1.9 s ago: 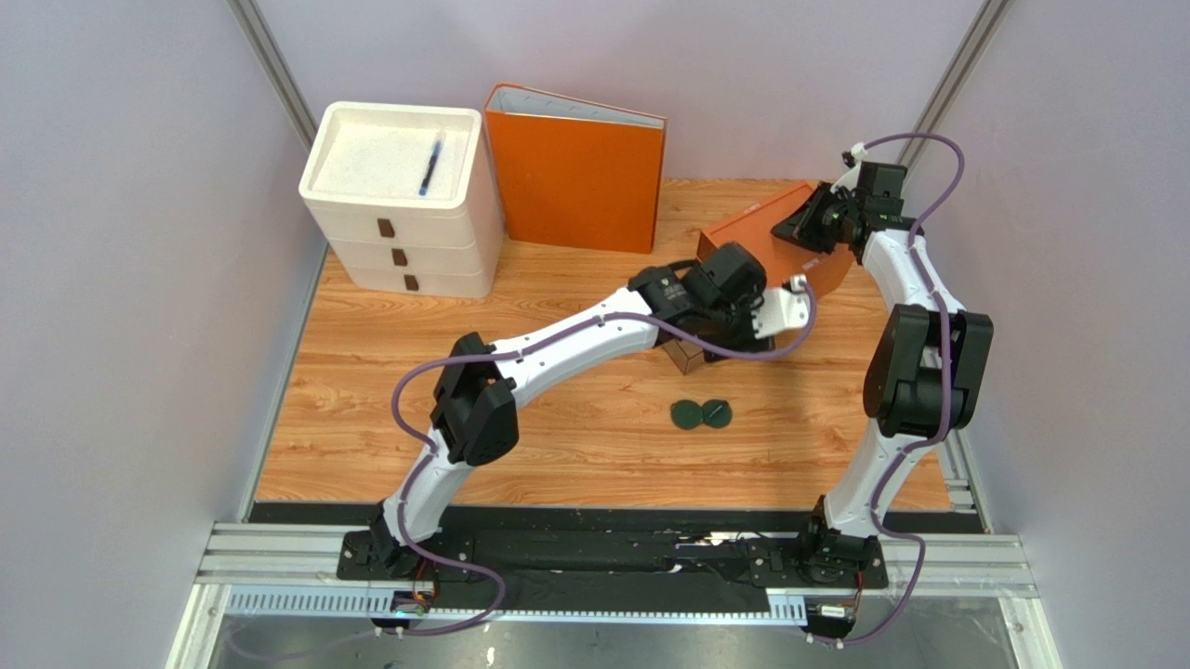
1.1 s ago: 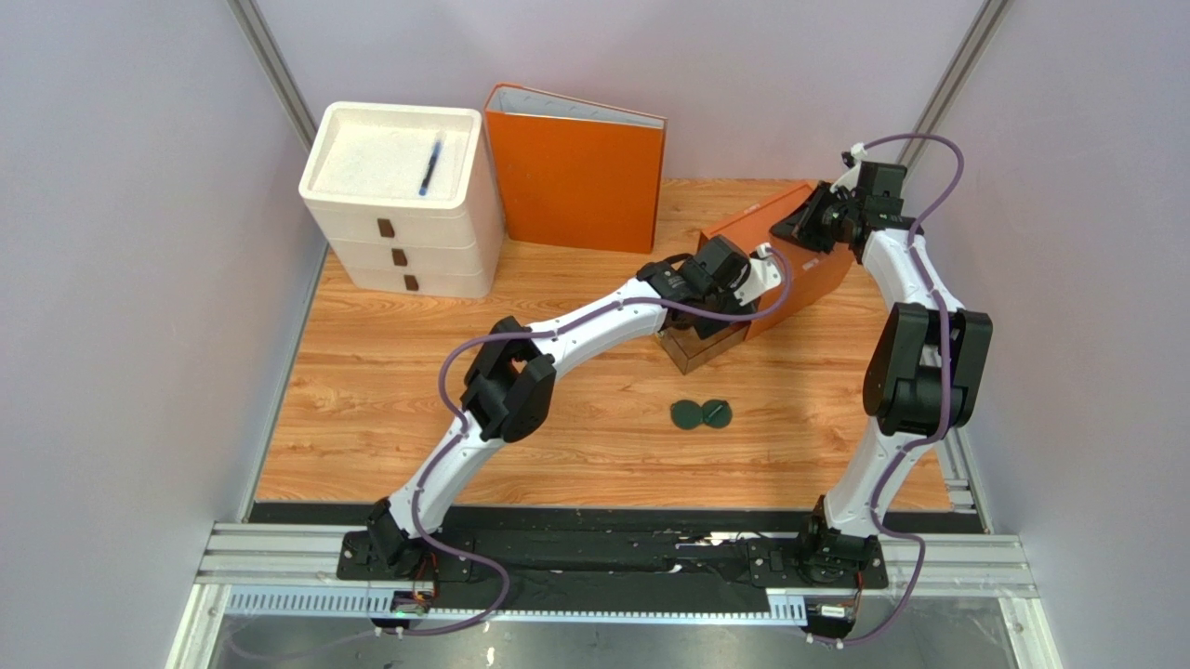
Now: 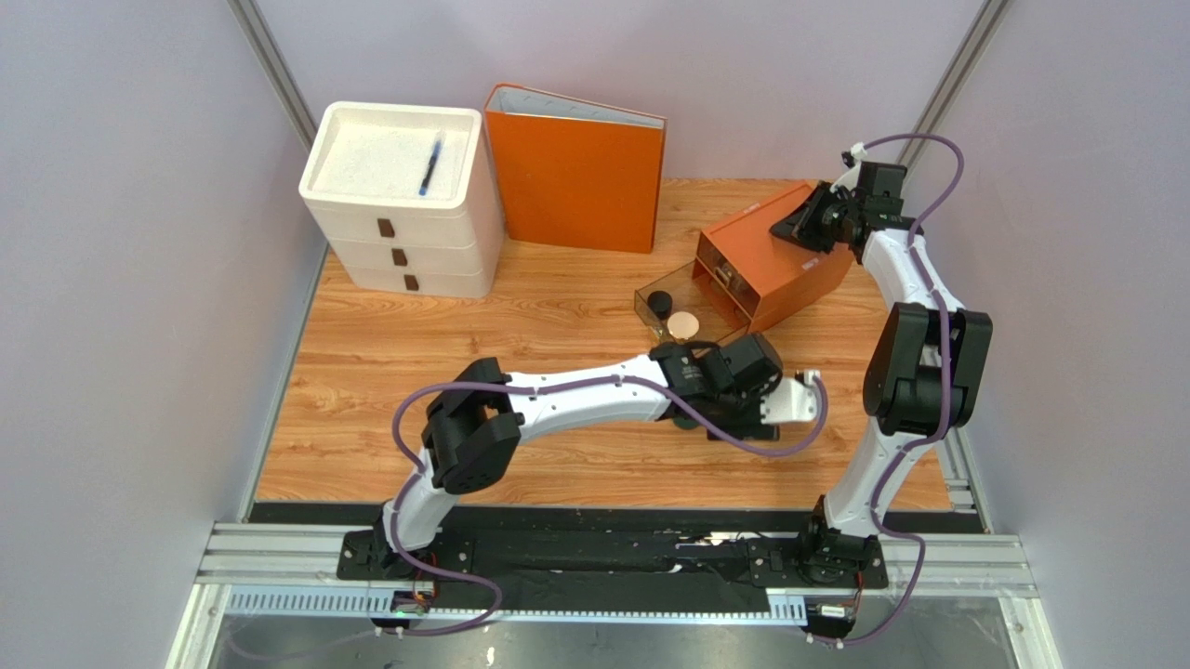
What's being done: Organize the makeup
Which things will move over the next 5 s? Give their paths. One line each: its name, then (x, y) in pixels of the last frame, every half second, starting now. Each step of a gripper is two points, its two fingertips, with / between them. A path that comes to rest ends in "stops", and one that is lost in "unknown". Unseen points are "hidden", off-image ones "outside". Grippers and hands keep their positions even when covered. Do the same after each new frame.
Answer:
dark green round compact: hidden (716, 413) (720, 411) (729, 380) hidden hidden hidden hidden hidden hidden (712, 334)
left gripper: (718, 439)/(773, 437) (703, 425)/(741, 417) (708, 415)/(737, 408) (717, 391)/(745, 384) (706, 322)/(733, 314) (695, 357)/(742, 335) (664, 398)/(718, 374) (677, 447)/(727, 425) (690, 434)/(737, 410) (683, 419)/(715, 411) (656, 438)/(700, 424)

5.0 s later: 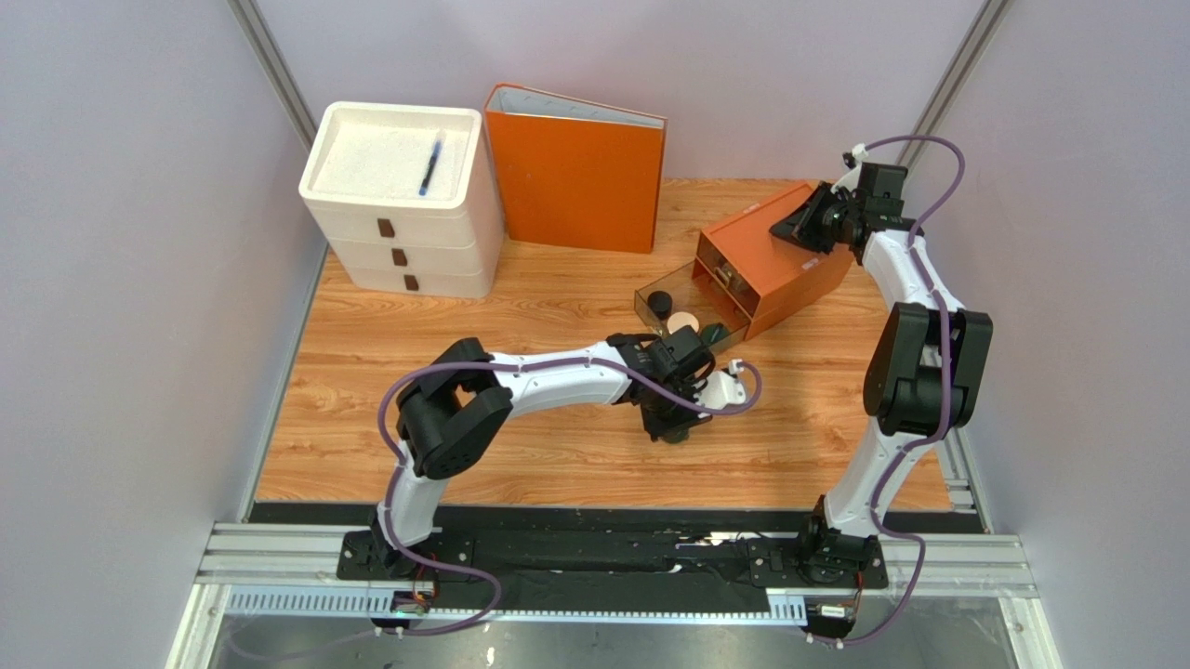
dark green round compact: (673, 429) (673, 429) (673, 432) (676, 441) (685, 391) hidden hidden (694, 312) (694, 312) hidden hidden
clear organizer drawer: (690, 318) (690, 318) (690, 318) (690, 318) (690, 318) (690, 318) (690, 318) (690, 318) (690, 318) (737, 293) (749, 286)
left gripper: (654, 439)/(697, 426) (669, 435)/(727, 411) (669, 443)/(721, 420) (667, 436)/(699, 427) (673, 385)/(698, 377) (680, 330)/(708, 322) (660, 315)/(722, 305) (631, 331)/(651, 326) (648, 338)/(661, 334) (702, 315)/(709, 307) (713, 310)/(719, 301)

